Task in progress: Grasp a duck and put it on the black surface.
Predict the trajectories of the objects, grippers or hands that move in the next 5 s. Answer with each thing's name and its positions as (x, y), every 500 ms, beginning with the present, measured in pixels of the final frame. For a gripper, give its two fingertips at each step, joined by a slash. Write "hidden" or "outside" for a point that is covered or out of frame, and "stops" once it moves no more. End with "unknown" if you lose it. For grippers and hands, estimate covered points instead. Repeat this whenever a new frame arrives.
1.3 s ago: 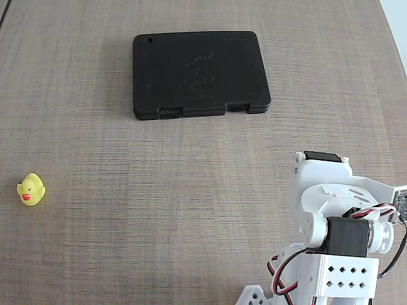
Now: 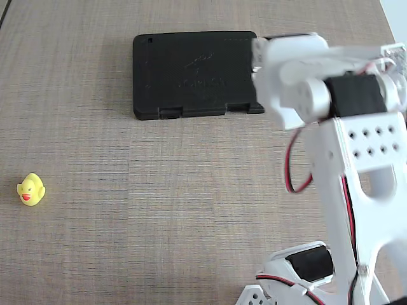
yellow rubber duck: (31, 189) (31, 189) (31, 189) (31, 189) (31, 189) (32, 190) (35, 191) (38, 189) hidden (207, 50) (209, 59)
gripper: (248, 68)/(248, 68) (121, 136)/(120, 134) (68, 187)/(47, 174) (39, 189)/(19, 177) (41, 198)/(21, 187) (39, 198)/(20, 187) (38, 197)/(34, 195) (55, 124)/(51, 121) (185, 34)/(183, 29) (216, 70)/(214, 66) (214, 68)/(212, 61)

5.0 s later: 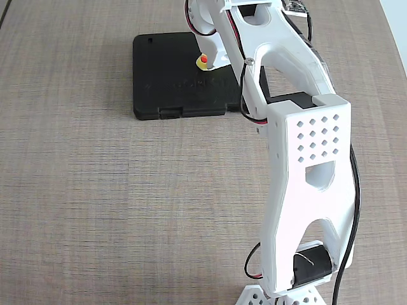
gripper: (214, 68)/(212, 61) (214, 62)/(209, 43) outside (334, 95)/(339, 74) (311, 153)/(311, 153) (302, 179)/(302, 178) (302, 179)/(302, 178) (302, 179)/(302, 178) (302, 179)/(302, 178) (302, 179)/(302, 178) (293, 178)/(293, 177)

